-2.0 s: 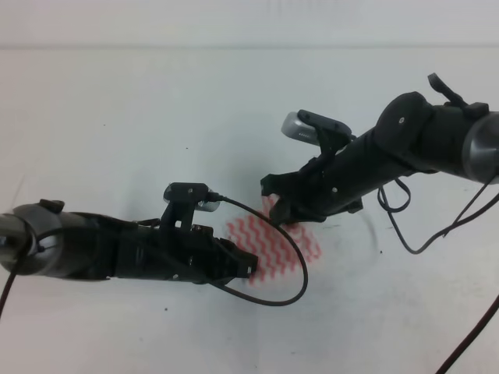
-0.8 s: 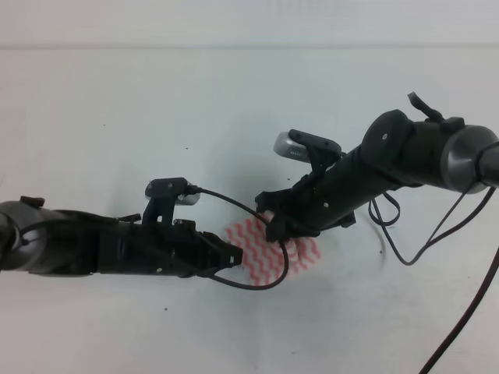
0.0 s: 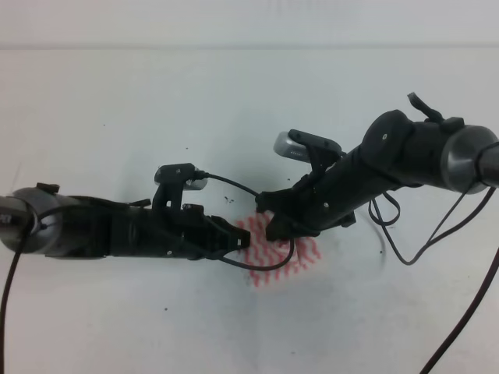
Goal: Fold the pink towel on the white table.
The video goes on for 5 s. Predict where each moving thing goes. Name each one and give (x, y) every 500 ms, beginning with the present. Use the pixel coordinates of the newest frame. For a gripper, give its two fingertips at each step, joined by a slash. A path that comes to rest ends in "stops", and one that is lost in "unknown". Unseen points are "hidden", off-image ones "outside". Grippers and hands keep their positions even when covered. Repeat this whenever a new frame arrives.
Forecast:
pink zigzag towel: (277, 249) (272, 247) (273, 249) (268, 247) stops
robot's left gripper: (244, 238)/(245, 238) (242, 239)/(242, 239) (238, 231)/(238, 231) (223, 208)/(224, 208) (223, 203)/(224, 203) (223, 203)/(224, 203) (223, 203)/(224, 203) (230, 202)/(230, 202) (245, 221)/(245, 221) (240, 227)/(241, 227) (248, 226)/(249, 226)
robot's right gripper: (268, 235)/(269, 235) (258, 225)/(259, 226) (253, 231)/(261, 233) (239, 228)/(264, 234) (259, 236)/(261, 237) (263, 247)/(263, 247) (255, 268)/(256, 268) (263, 267)/(264, 267) (285, 252)/(285, 252) stops

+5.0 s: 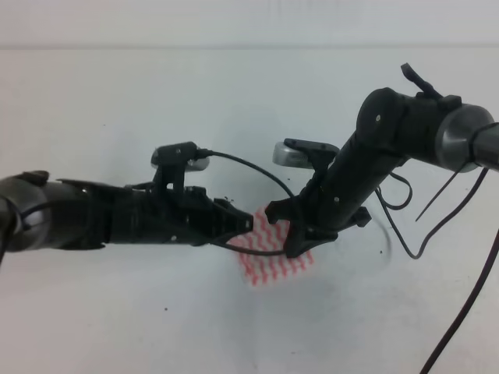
pink zigzag towel: (270, 245) (271, 245) (273, 245) (270, 245) (270, 245) (273, 247) (283, 249) stops
robot's left gripper: (248, 226)/(249, 226) (241, 244)/(241, 244) (238, 230)/(239, 230) (246, 198)/(246, 198) (274, 197)/(275, 197) (287, 215)/(287, 215) (307, 208)/(307, 208) (278, 159)/(279, 159) (151, 132)/(152, 133) (35, 231)/(36, 231) outside
robot's right gripper: (287, 253)/(288, 253) (290, 254)/(290, 254) (294, 258)/(295, 258) (311, 228)/(311, 228) (342, 198)/(342, 198) (349, 193)/(350, 193) (349, 192)/(349, 192) (357, 159)/(357, 159) (422, 125)/(422, 125) outside outside

